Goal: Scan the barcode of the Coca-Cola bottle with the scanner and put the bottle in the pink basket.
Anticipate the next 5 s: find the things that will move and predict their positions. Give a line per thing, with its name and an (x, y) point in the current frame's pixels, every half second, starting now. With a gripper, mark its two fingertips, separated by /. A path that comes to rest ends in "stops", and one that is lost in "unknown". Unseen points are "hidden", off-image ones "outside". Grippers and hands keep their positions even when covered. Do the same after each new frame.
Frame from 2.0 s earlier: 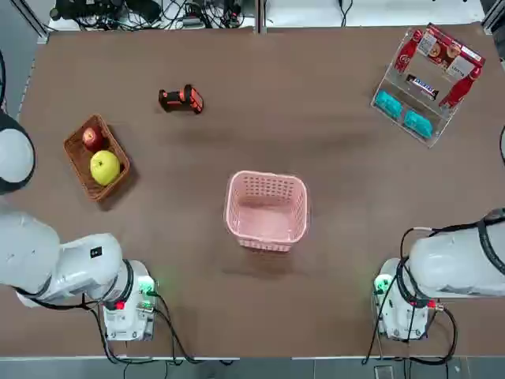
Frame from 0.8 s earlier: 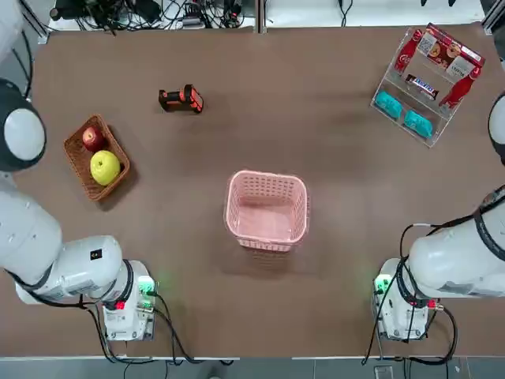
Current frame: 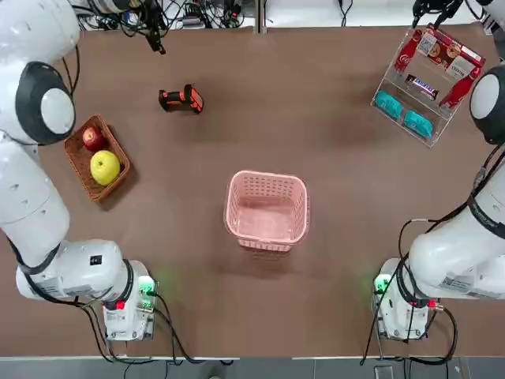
red Coca-Cola bottle: (406, 54) (406, 54) (406, 54) (406, 55) (405, 55) (405, 55) (410, 47) (399, 37) (349, 48) (299, 67) (271, 73)
orange and black barcode scanner: (182, 99) (182, 99) (182, 99) (182, 99) (182, 99) (182, 99) (182, 99) (182, 97) (178, 84) (186, 59) (200, 55)
left gripper: (163, 54)/(159, 47) (175, 77)/(171, 70) (177, 99)/(174, 89) (172, 102)/(172, 90) (172, 104)/(173, 92) (173, 105)/(175, 92) (173, 105)/(176, 92) (176, 102)/(178, 94) (173, 90)/(175, 82) (179, 63)/(181, 57) (192, 59)/(194, 53)
right gripper: (413, 28)/(434, 29) (409, 36)/(427, 37) (407, 40)/(422, 41) (408, 41)/(419, 43) (408, 42)/(417, 45) (409, 41)/(417, 44) (416, 31)/(424, 33) (405, 19)/(413, 22) (354, 30)/(362, 34) (303, 52)/(312, 55) (275, 60)/(283, 65)

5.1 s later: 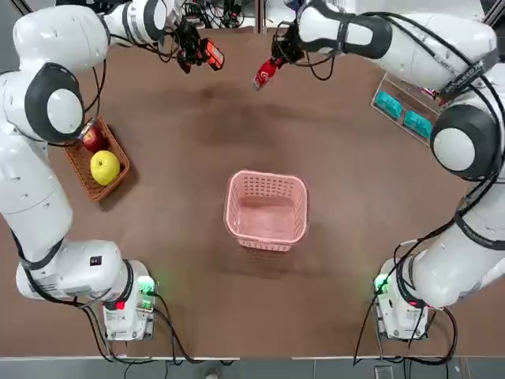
red Coca-Cola bottle: (266, 73) (250, 75) (240, 75) (241, 75) (241, 75) (243, 75) (243, 75) (241, 75) (266, 113) (279, 144) (272, 162)
orange and black barcode scanner: (203, 55) (208, 53) (211, 60) (210, 59) (210, 59) (209, 58) (209, 58) (209, 58) (207, 57) (201, 62) (189, 73)
left gripper: (195, 59)/(196, 53) (201, 56)/(203, 50) (204, 62)/(205, 56) (203, 62)/(204, 55) (203, 62)/(204, 55) (202, 61)/(204, 54) (202, 61)/(204, 54) (202, 61)/(204, 54) (200, 60)/(202, 54) (194, 65)/(196, 59) (182, 77)/(184, 71)
right gripper: (271, 61)/(279, 66) (256, 65)/(262, 71) (246, 65)/(252, 72) (248, 65)/(254, 72) (249, 64)/(255, 71) (250, 64)/(256, 71) (250, 64)/(256, 71) (249, 61)/(256, 68) (272, 96)/(280, 101) (282, 126)/(291, 129) (272, 147)/(281, 149)

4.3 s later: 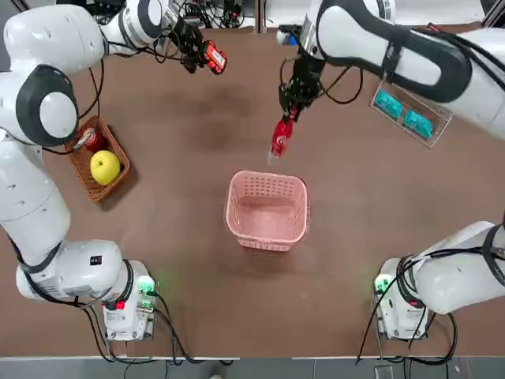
red Coca-Cola bottle: (282, 137) (275, 155) (268, 173) (262, 185) (260, 188) (259, 193) (259, 199) stops
orange and black barcode scanner: (206, 57) (194, 69) (181, 81) (174, 91) (174, 97) stops
left gripper: (199, 60)/(200, 54) (187, 72)/(189, 66) (175, 85)/(177, 78) (168, 95)/(170, 88) (167, 101)/(170, 92) (163, 100)/(169, 85) (158, 100)/(168, 78) (132, 87)/(148, 67) (104, 69)/(125, 54) (79, 54)/(104, 49) (59, 45)/(87, 46)
right gripper: (286, 118)/(295, 121) (276, 139)/(285, 141) (266, 160)/(275, 161) (258, 174)/(268, 175) (258, 168)/(270, 168) (275, 124)/(294, 125) (291, 81)/(318, 83) (339, 34)/(368, 37) outside outside outside

